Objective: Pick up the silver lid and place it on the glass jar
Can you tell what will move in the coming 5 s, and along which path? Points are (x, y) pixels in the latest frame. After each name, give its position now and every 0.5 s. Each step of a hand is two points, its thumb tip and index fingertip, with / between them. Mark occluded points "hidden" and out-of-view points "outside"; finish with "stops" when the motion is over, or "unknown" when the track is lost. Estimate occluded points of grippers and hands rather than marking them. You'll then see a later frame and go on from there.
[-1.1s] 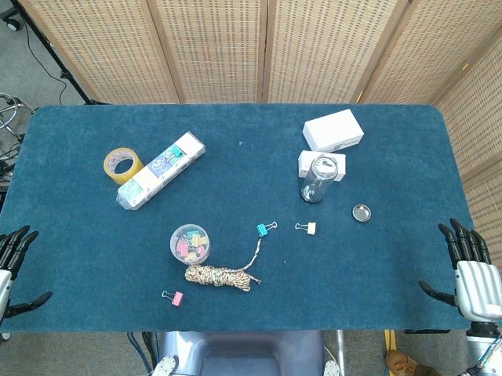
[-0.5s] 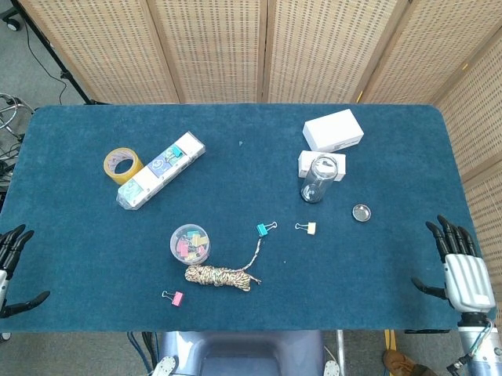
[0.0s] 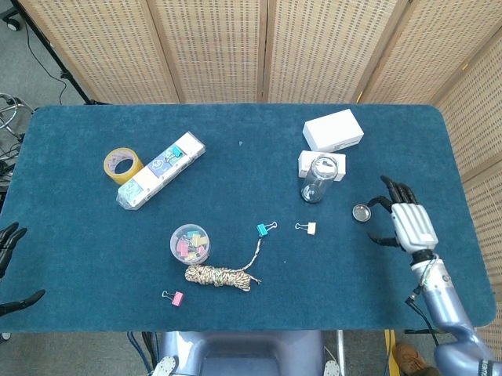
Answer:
silver lid: (362, 212) (362, 212) (362, 212) (362, 212) (362, 212) (362, 212) (362, 212) (368, 207) (380, 192) (375, 160) (342, 154)
right robot hand: (368, 233)/(367, 205) (357, 219)/(358, 199) (362, 219)/(363, 205) (360, 216)/(361, 206) (360, 215)/(362, 208) (359, 214)/(363, 209) (361, 213)/(364, 209) (369, 208)/(370, 204) (382, 192)/(382, 187) (376, 158)/(377, 154) (342, 152)/(342, 148)

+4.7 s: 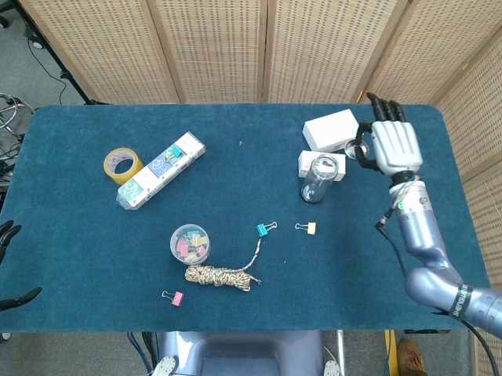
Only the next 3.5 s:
silver lid: (357, 150) (332, 156) (335, 159) (333, 162) (330, 164) (328, 165) stops
right robot hand: (357, 148)/(358, 143) (332, 155)/(332, 151) (334, 158)/(334, 153) (334, 161)/(334, 156) (332, 162)/(331, 157) (329, 163)/(328, 158) (329, 162)/(325, 152) (339, 160)/(331, 144)

